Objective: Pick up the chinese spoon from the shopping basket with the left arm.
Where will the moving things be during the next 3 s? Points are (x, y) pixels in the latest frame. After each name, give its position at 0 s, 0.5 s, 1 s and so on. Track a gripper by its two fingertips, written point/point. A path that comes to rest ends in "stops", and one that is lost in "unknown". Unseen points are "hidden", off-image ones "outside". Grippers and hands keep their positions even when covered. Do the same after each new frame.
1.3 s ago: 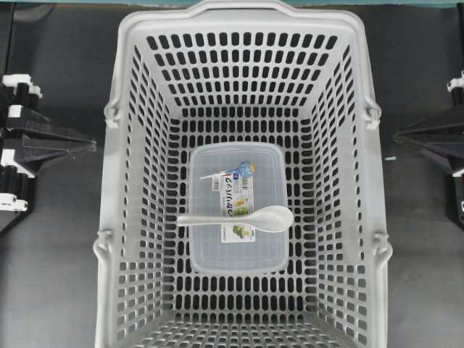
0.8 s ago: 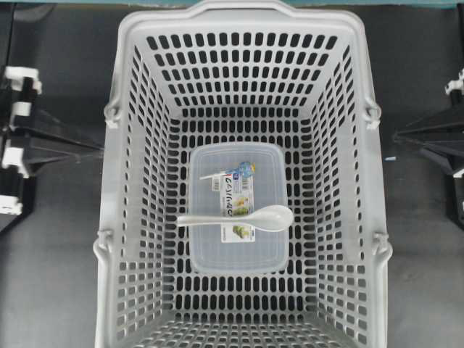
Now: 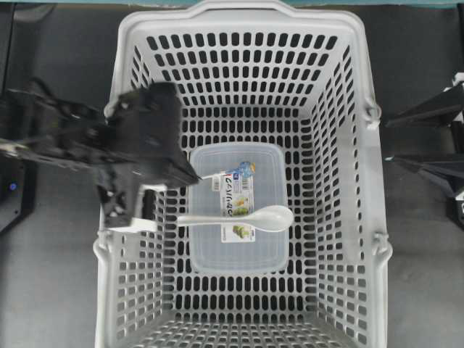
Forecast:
white chinese spoon: (239, 219) (239, 219) (239, 219) (240, 218) (246, 202) (254, 187) (254, 189)
left gripper: (165, 162)/(161, 207) (198, 179)/(194, 220) (218, 195)/(216, 226) (221, 208)/(220, 223) (220, 198)/(219, 207) (222, 182)/(220, 193) (225, 184)/(224, 195)

